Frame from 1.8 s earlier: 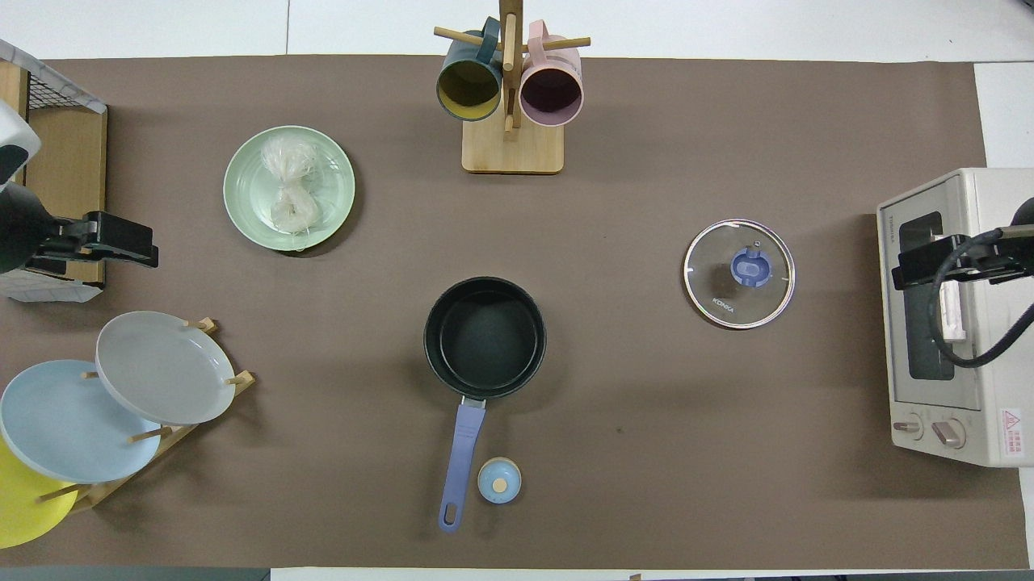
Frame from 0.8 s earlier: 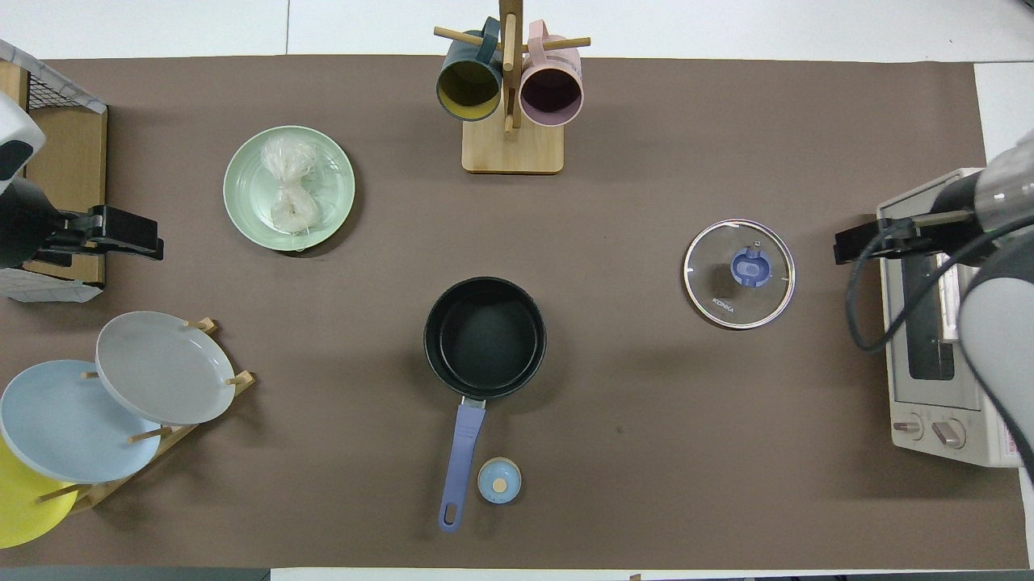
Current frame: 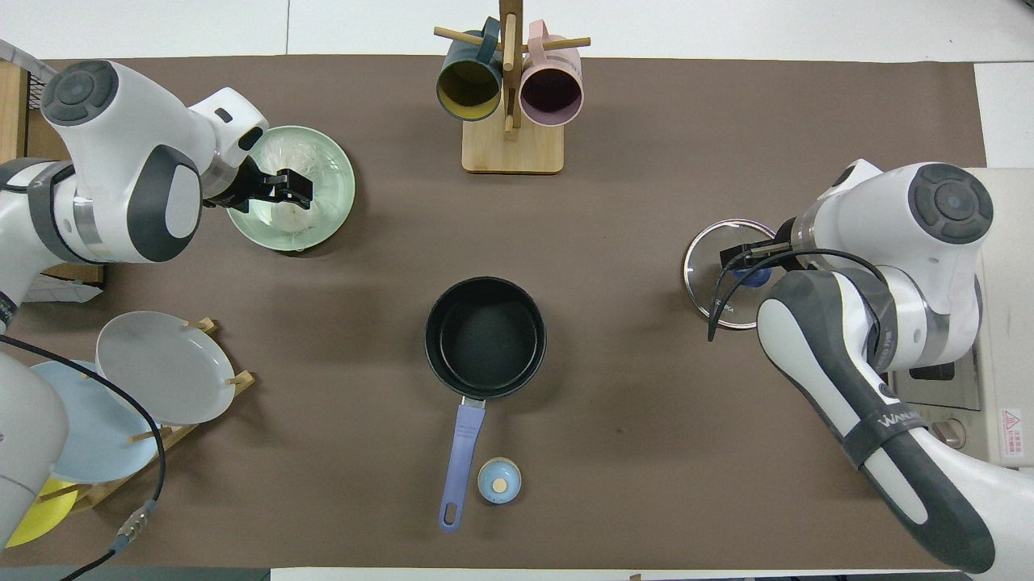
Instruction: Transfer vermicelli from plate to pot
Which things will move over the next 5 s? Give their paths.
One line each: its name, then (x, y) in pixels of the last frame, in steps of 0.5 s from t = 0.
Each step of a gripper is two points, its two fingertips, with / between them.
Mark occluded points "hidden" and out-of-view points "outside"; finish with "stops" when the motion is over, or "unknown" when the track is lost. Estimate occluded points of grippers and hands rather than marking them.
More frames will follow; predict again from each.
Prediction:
white vermicelli bundle: (291, 182) (290, 182) (280, 177) (271, 172) (366, 221) (474, 327) (485, 341) (481, 339) hidden hidden hidden
glass lid with blue knob: (738, 274) (738, 274) (736, 266) (734, 257) (747, 254) (726, 268) (706, 274) (683, 276) hidden hidden hidden
robot's left gripper: (304, 201)/(248, 205) (312, 195)/(259, 198) (291, 195)/(278, 195) (271, 181)/(259, 184) (422, 267)/(407, 271) (487, 342)/(475, 344) (485, 338)/(470, 340) (433, 295)/(367, 305) (183, 242)/(104, 248) (166, 241)/(86, 248) (137, 261)/(52, 269)
robot's right gripper: (792, 255)/(732, 262) (776, 268)/(721, 277) (765, 269)/(726, 275) (766, 251)/(726, 259) (786, 246)/(740, 256) (761, 260)/(714, 268) (740, 267)/(692, 274) (716, 270)/(668, 275) (553, 321)/(504, 320) (521, 327)/(476, 327) (509, 333)/(465, 332)

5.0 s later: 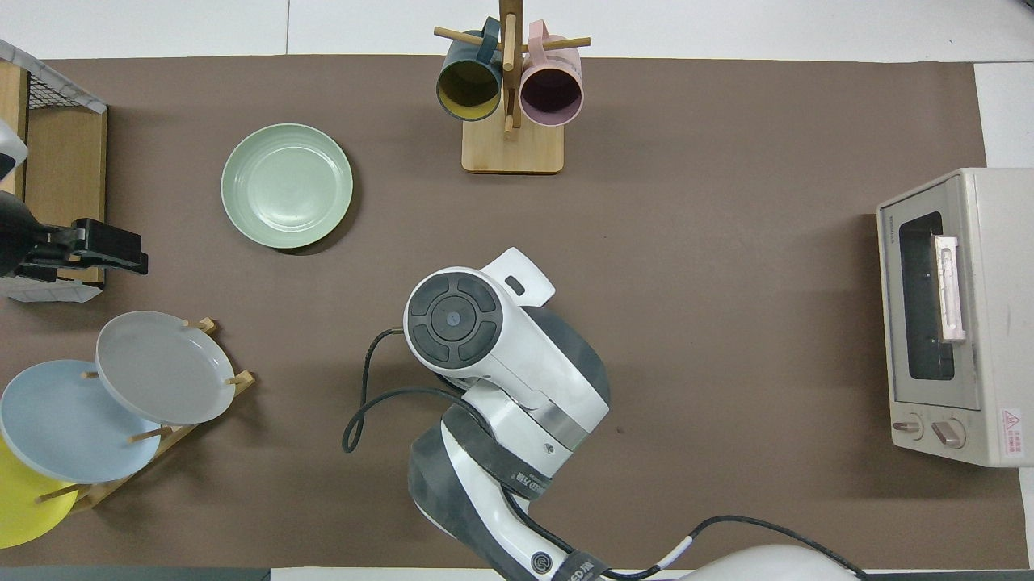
robot's right gripper: (509, 333)/(465, 332) (508, 334)/(464, 331) (505, 338)/(461, 333) (504, 340)/(461, 334) (505, 342)/(462, 336) (527, 329)/(463, 320) (697, 262)/(621, 259) (948, 260)/(853, 261) (987, 265)/(898, 270) stops

